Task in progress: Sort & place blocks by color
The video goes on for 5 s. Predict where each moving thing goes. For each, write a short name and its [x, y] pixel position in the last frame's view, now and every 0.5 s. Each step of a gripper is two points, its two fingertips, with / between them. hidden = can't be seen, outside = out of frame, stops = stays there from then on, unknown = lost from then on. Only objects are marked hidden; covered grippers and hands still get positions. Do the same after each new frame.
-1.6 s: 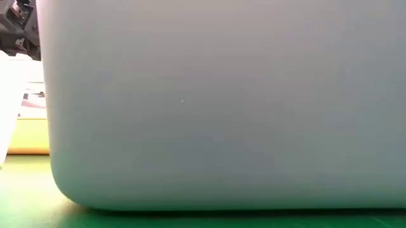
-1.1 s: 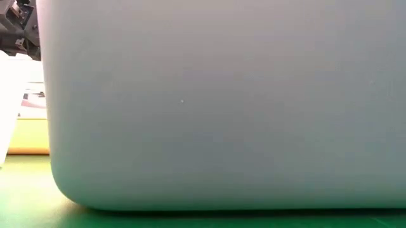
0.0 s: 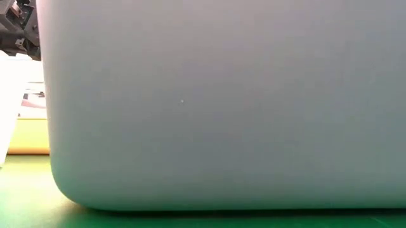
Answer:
black robot gripper: [79, 79]/[86, 67] [79, 79]/[86, 67] [79, 79]/[86, 67] [82, 74]/[88, 61] [89, 60]/[95, 46] [95, 51]/[98, 35] outside outside outside outside outside

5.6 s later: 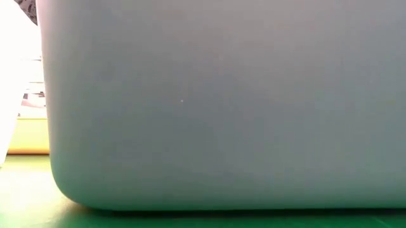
black robot gripper: outside outside outside outside outside outside outside outside outside [62, 109]/[78, 103] [58, 122]/[74, 116]

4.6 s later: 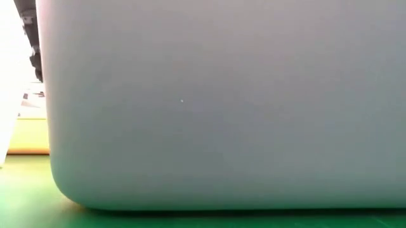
black robot gripper: [60, 117]/[76, 111] [57, 124]/[73, 117] [67, 63]/[82, 57] outside outside outside outside outside outside outside outside

